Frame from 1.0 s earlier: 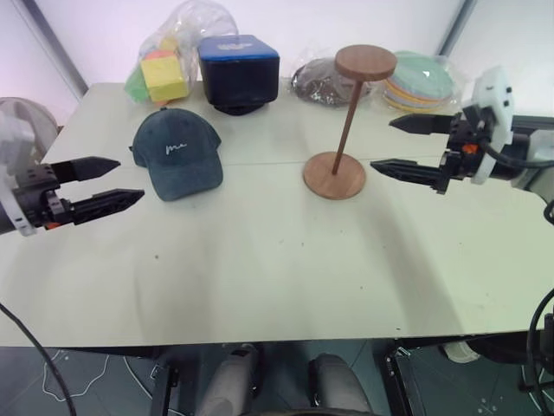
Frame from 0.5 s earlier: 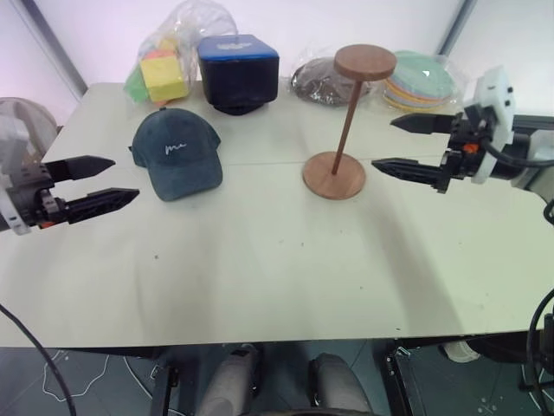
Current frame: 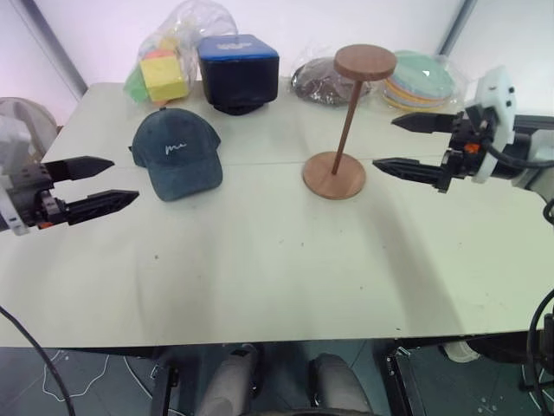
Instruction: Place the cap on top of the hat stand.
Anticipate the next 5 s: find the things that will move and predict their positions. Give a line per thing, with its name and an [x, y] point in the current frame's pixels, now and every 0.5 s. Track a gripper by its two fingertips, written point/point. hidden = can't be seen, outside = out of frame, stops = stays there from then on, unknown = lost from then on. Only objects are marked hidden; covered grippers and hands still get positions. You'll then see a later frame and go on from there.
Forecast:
dark teal baseball cap: [177, 153] [177, 153] [177, 153] [177, 153] [177, 152] [181, 152] [181, 146] [193, 138] [219, 64] [255, 3] [341, 3]
left gripper: [114, 163]/[139, 193] [133, 170]/[159, 206] [147, 172]/[170, 207] [152, 172]/[170, 202] [154, 170]/[170, 197] [153, 168]/[170, 195] [158, 181]/[163, 185] [177, 169]/[180, 173] [184, 102]/[189, 107] outside outside
right gripper: [391, 121]/[372, 162] [390, 126]/[371, 165] [388, 129]/[369, 168] [387, 129]/[367, 169] [386, 130]/[366, 170] [387, 129]/[368, 170] [387, 129]/[368, 169] [388, 129]/[368, 169] [390, 122]/[369, 164] [402, 113]/[379, 153] [436, 98]/[409, 136]

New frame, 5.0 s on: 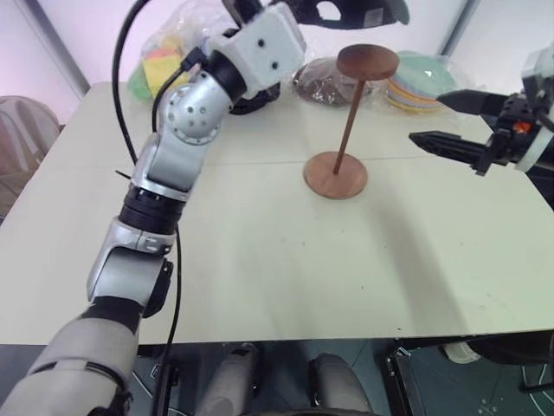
dark teal baseball cap: [341, 3] [372, 4] [365, 12] [370, 24] [381, 33] [380, 42] [380, 48] [379, 54] [369, 92] [365, 112] [361, 109]
left gripper: outside [344, 10]/[345, 17] [337, 37]/[340, 43] [346, 60]/[348, 66] [358, 71]/[360, 77] [358, 81]/[361, 87] [357, 88]/[359, 94] [355, 95]/[357, 101] [319, 97]/[341, 123] [276, 106]/[314, 141] [276, 125]/[291, 136]
right gripper: [436, 98]/[409, 136] [439, 101]/[411, 136] [456, 86]/[428, 111] [451, 92]/[423, 113] [450, 94]/[422, 115] [463, 92]/[439, 112] [486, 88]/[469, 106] [510, 85]/[499, 100] [502, 80]/[491, 95] [495, 78]/[481, 91] [487, 89]/[472, 106]

